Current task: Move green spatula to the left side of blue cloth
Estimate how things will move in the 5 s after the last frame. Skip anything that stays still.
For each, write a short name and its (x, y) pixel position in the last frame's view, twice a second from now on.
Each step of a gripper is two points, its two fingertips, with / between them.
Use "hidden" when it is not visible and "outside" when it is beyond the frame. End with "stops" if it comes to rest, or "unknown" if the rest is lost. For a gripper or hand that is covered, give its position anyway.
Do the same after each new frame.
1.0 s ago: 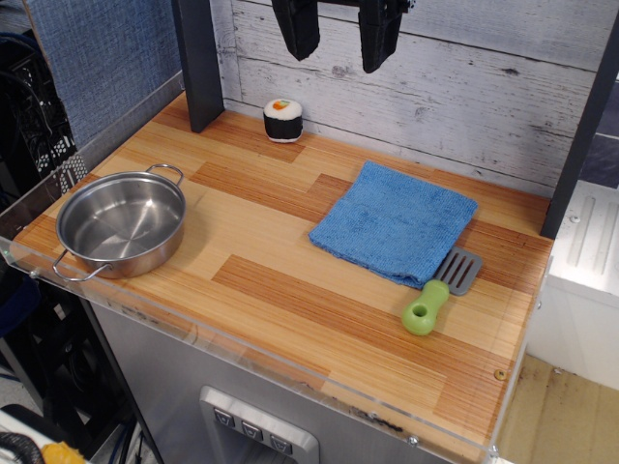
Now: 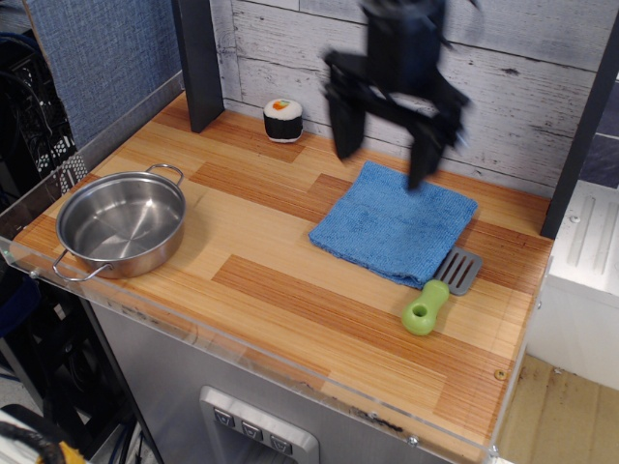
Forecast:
green-handled spatula with grey blade: (443, 290) (443, 290) (447, 286) (447, 286) (447, 286) (445, 284) (443, 281) (403, 210) (338, 90) (276, 126) (304, 184)
black robot gripper: (344, 158)/(414, 188) (342, 261)/(402, 307) (359, 295)/(423, 335) (392, 270)/(463, 305) (371, 284)/(440, 325) (379, 302)/(431, 333) (386, 319)/(423, 341) (350, 249)/(385, 265) (290, 133)/(322, 137) (236, 163)/(266, 168) (262, 217)/(292, 231)

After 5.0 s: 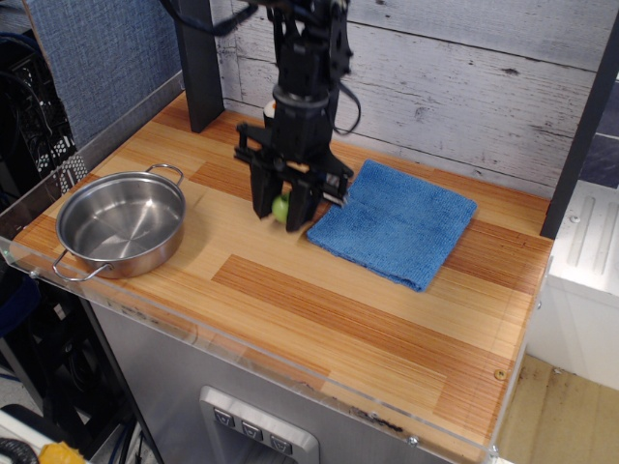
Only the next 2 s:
green-handled spatula with grey blade: (304, 184) (294, 186) (276, 182) (278, 188) (280, 195)
black robot gripper: (262, 217)/(292, 231) (253, 217)/(281, 232) (235, 211)/(263, 225) (233, 168)/(279, 183) (231, 125)/(295, 140)

